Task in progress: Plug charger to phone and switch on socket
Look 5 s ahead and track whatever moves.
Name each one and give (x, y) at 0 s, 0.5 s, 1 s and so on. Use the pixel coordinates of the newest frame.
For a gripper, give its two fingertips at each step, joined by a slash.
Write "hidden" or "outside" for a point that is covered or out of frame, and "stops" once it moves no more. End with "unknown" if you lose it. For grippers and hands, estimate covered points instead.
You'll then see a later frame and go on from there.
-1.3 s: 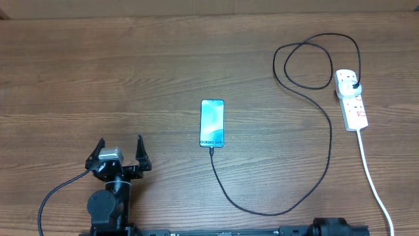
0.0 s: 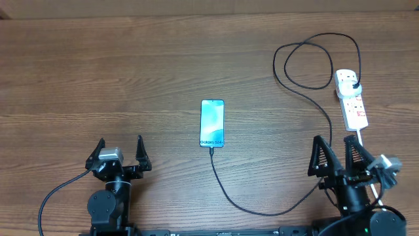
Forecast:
robot's right gripper: (318, 136)/(347, 136) (305, 133)/(332, 134) (299, 132)/(325, 134) (296, 133)/(322, 135) (297, 133)/(323, 135) (297, 133)/(327, 134) (293, 134)/(328, 130) stops

